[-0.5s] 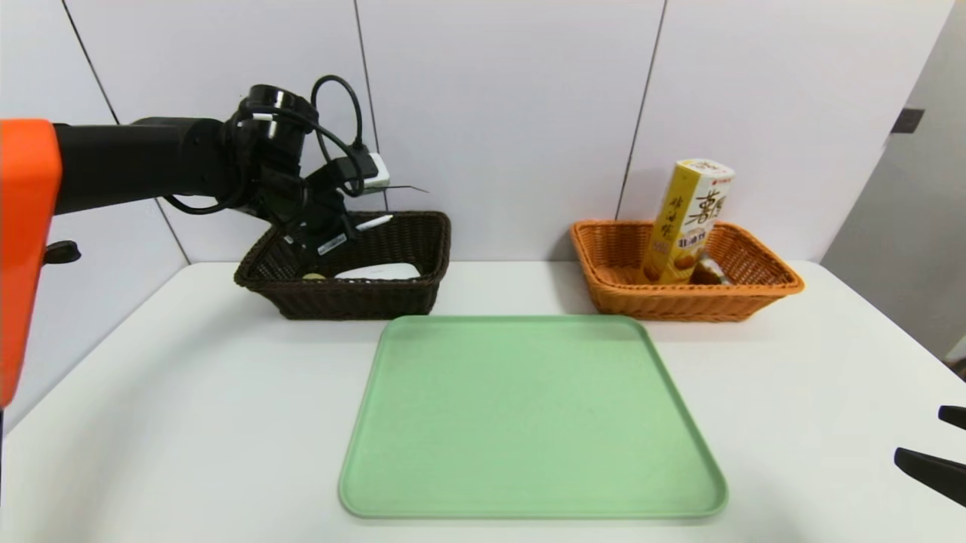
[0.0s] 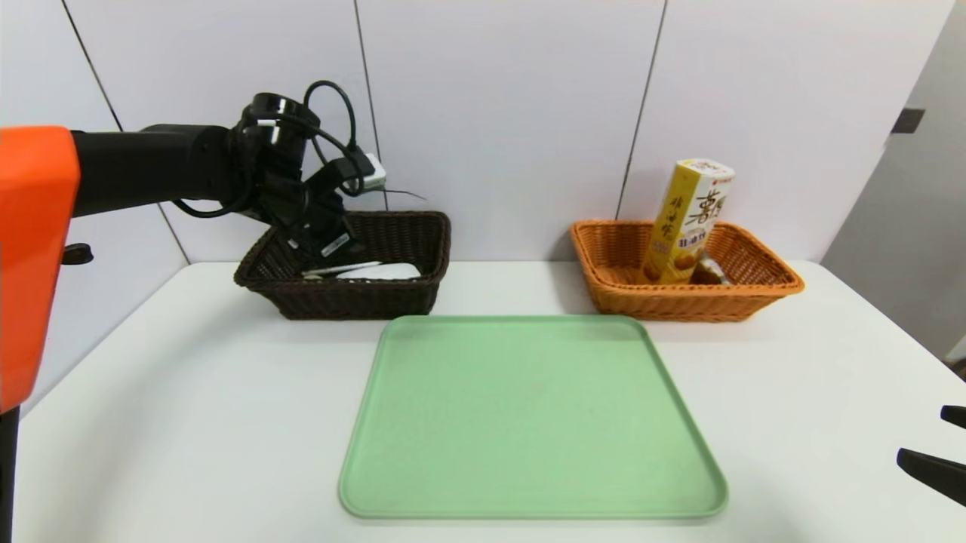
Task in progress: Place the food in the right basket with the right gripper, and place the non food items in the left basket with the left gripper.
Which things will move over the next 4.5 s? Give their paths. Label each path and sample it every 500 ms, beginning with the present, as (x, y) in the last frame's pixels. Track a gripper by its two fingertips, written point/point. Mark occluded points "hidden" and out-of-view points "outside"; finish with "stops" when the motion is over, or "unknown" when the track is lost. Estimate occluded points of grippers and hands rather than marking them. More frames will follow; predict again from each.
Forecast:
robot's left gripper: (348, 225)/(362, 247) (315, 186)/(364, 202) (198, 240)/(292, 230) (6, 386)/(141, 371) outside/(7, 527) outside outside outside outside outside
robot's right gripper: (915, 463)/(956, 419) (924, 455)/(964, 411) (963, 443)/outside outside stops

